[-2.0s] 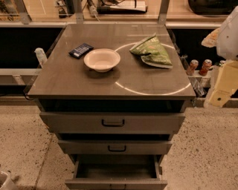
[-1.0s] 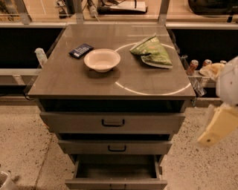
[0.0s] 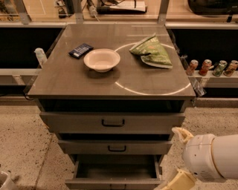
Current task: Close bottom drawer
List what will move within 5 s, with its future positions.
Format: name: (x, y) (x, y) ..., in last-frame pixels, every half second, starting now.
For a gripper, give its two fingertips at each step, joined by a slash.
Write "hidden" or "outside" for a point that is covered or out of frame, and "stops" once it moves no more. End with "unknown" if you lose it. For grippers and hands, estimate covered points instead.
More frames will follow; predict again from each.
robot gripper with yellow fingers: (173, 130)/(156, 189) (181, 136)/(163, 189) (182, 146)/(164, 188) (177, 154)/(165, 183) (172, 160)/(168, 173) (172, 162)/(171, 166) (174, 160)/(173, 165) (173, 161)/(172, 166) (171, 163)/(171, 167) (170, 164)/(169, 168) (168, 168)/(167, 172)

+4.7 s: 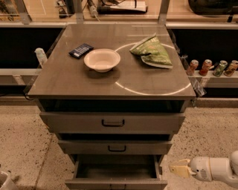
robot gripper with yellow fingers: (170, 164)/(169, 168) (167, 170)/(166, 174) (164, 175)/(163, 179) (163, 178)/(162, 182) (161, 181)/(160, 185) (158, 185)/(157, 188) (156, 184)/(155, 188) (155, 182)/(154, 185) (152, 180)/(151, 183) stops

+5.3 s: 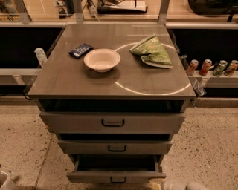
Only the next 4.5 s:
gray drawer with black handle: (116, 168) (116, 167) (116, 166) (117, 163) (117, 161) stops
robot gripper with yellow fingers: (151, 180)/(150, 183) (151, 179)/(150, 181) (152, 178)/(151, 180) (151, 171)/(150, 174) (152, 171)/(151, 173) (154, 174)/(153, 176) (156, 176)/(155, 179) (161, 175)/(152, 182) (166, 174)/(150, 184) (169, 174)/(148, 186)

